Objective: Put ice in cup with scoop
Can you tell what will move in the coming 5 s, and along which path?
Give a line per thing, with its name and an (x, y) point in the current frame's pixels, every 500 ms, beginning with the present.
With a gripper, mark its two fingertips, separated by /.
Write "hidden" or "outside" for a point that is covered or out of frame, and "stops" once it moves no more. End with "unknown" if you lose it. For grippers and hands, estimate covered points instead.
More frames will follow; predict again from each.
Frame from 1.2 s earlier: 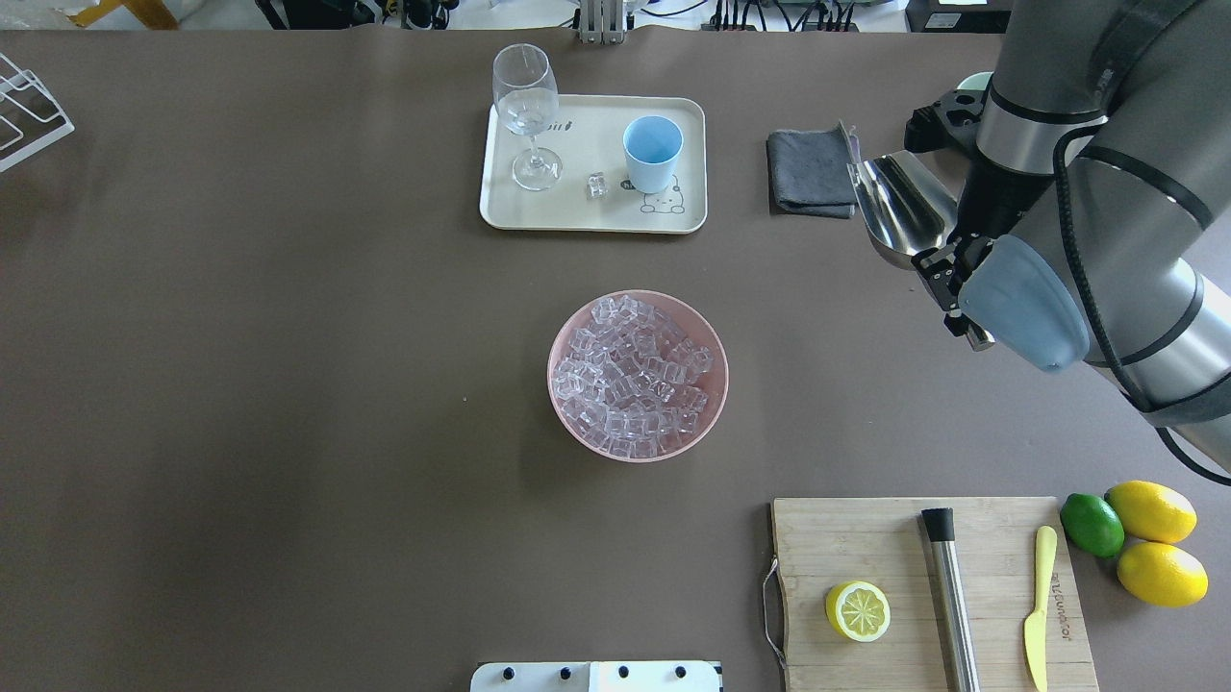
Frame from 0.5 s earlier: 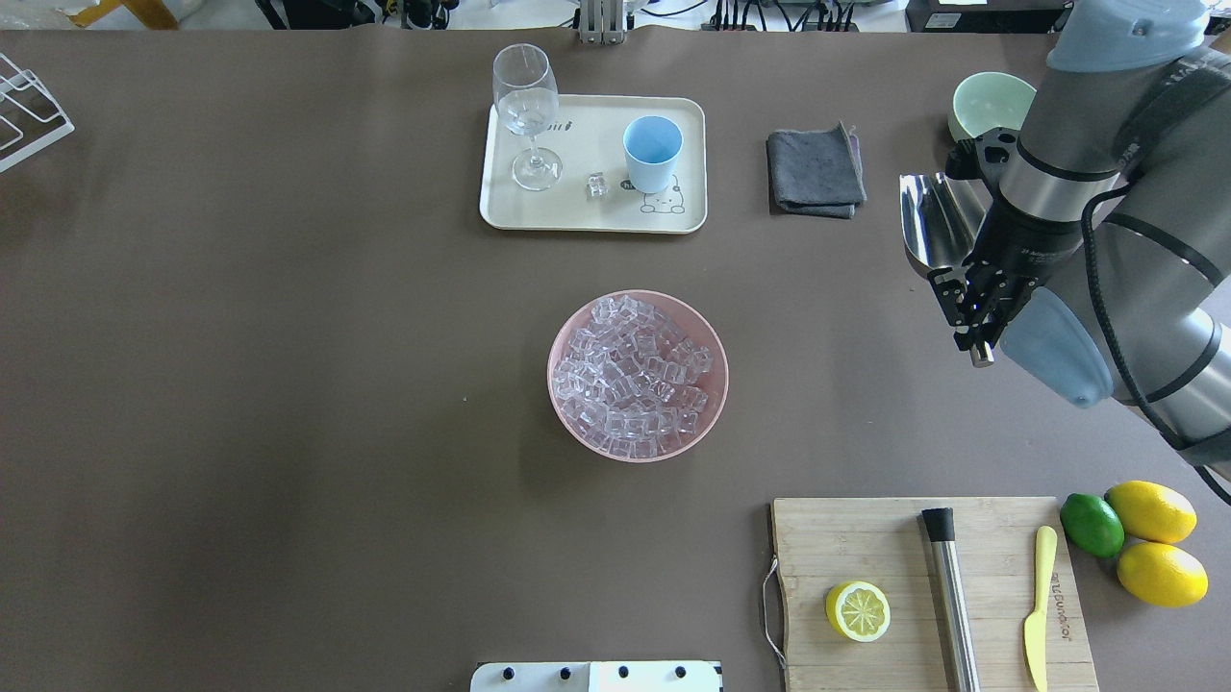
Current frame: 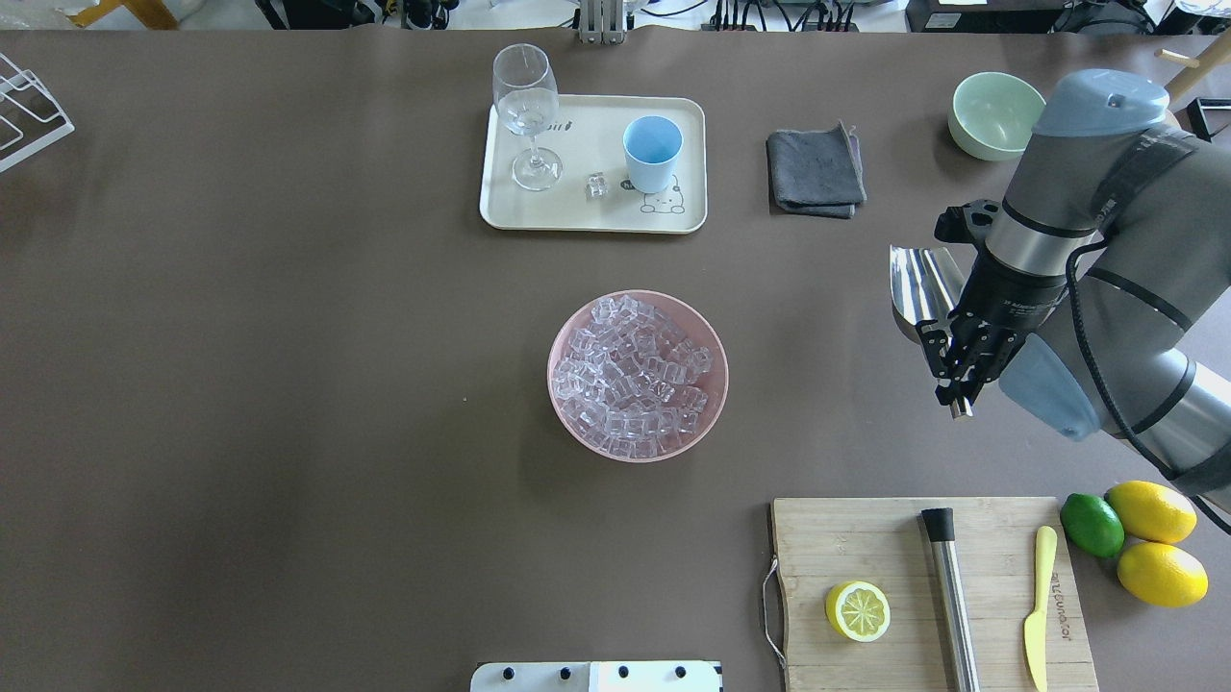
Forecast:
metal ice scoop: (933, 315) (922, 344) (912, 351) (907, 356) stops
robot's right gripper: (941, 402)/(959, 403) (925, 433)/(943, 433) (910, 439)/(927, 440) (906, 443)/(923, 444) (903, 444)/(920, 444) (881, 437)/(933, 440) (869, 431)/(943, 434) (870, 427)/(944, 429) (886, 395)/(961, 397) (923, 363)/(996, 359) (958, 352)/(1031, 343)

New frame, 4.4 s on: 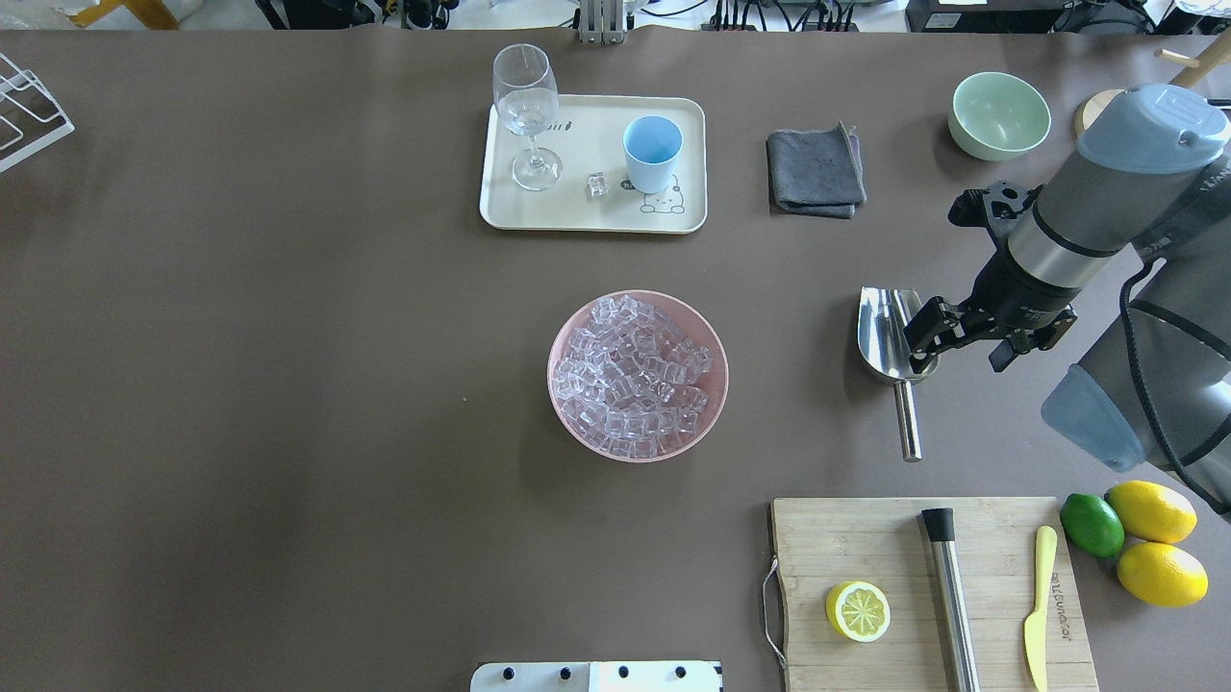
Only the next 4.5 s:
robot's right gripper: (915, 368)/(989, 366) (948, 355)/(1019, 346) (988, 340)/(1063, 332) (1022, 336)/(1099, 327) (1048, 320)/(1125, 310) (1121, 295)/(1199, 285) outside outside stops

